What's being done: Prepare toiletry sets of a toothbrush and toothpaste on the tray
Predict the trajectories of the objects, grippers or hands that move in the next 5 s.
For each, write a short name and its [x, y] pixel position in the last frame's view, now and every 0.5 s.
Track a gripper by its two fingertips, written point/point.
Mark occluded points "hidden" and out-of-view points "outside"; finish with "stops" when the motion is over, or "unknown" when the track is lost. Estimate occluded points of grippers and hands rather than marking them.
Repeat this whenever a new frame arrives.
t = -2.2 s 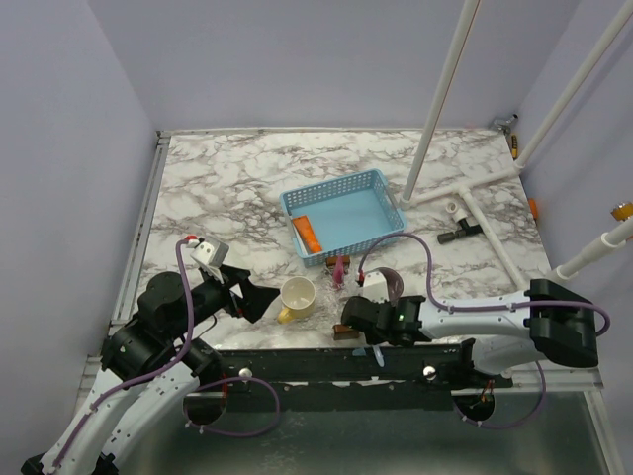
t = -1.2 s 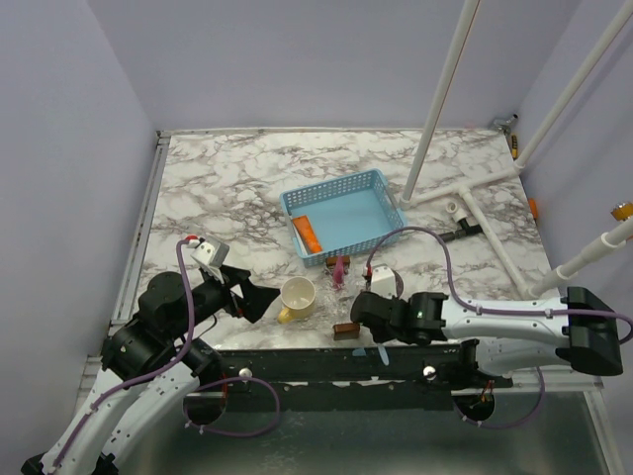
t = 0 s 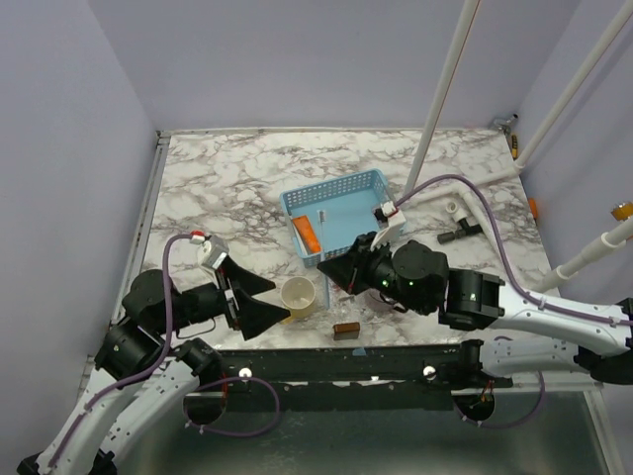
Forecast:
light blue toothbrush: [324, 258] [281, 264] [276, 298] [280, 327] [282, 337] [280, 340] [280, 344] [286, 336] [303, 317] [313, 300] [323, 290]
robot's left gripper: [276, 285]/[290, 311] [284, 288]/[289, 315] [241, 262]/[256, 295] [244, 261]/[258, 295] [253, 290]/[260, 318] [256, 310]/[259, 325] [258, 319]/[258, 319] [266, 310]/[266, 311] [289, 287]/[290, 288] [303, 274]/[304, 274] [313, 264]/[314, 264]
robot's right gripper: [321, 263]/[322, 262] [276, 269]/[277, 268] [268, 304]/[268, 303] [282, 336]/[282, 334] [285, 346]/[284, 344] [281, 347]/[281, 345] [282, 349]/[282, 347] [303, 331]/[307, 308] [333, 281]/[354, 269] [356, 270]/[377, 262] [361, 273]/[383, 266]

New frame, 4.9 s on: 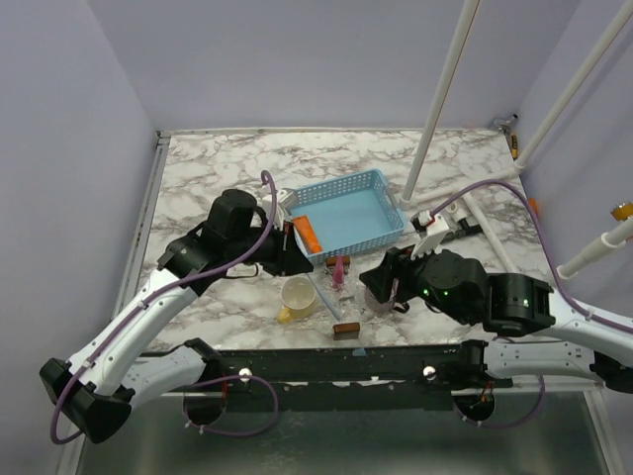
light blue toothbrush: [320, 292] [329, 283] [335, 283] [338, 289] [340, 294] stops
robot's left gripper: [312, 266]/[312, 266] [324, 258]/[324, 258] [333, 261]/[334, 261] [340, 268]/[340, 269] [342, 274]/[343, 275] [344, 278]/[345, 279] [347, 279]/[347, 279] [348, 278]/[349, 279] [348, 277]/[349, 277] stops

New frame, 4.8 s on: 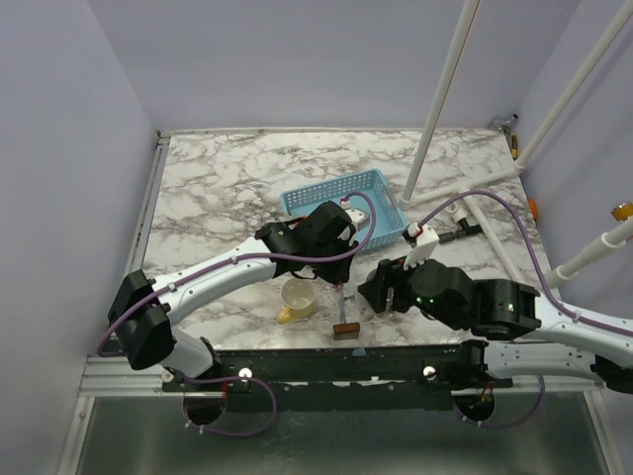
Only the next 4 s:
robot's left gripper: [344, 276]/[348, 279] [341, 276]/[347, 280] [339, 277]/[345, 281] [332, 276]/[340, 281] [315, 265]/[329, 275] [281, 243]/[313, 266] [252, 230]/[288, 246] [217, 223]/[256, 229] [219, 234]/[257, 239]
robot's right gripper: [360, 286]/[383, 278] [359, 286]/[383, 278] [359, 286]/[383, 278] [355, 287]/[380, 279] [351, 276]/[382, 266] [355, 246]/[394, 236] [399, 200]/[436, 204] [425, 212]/[459, 221] [435, 218]/[469, 228]

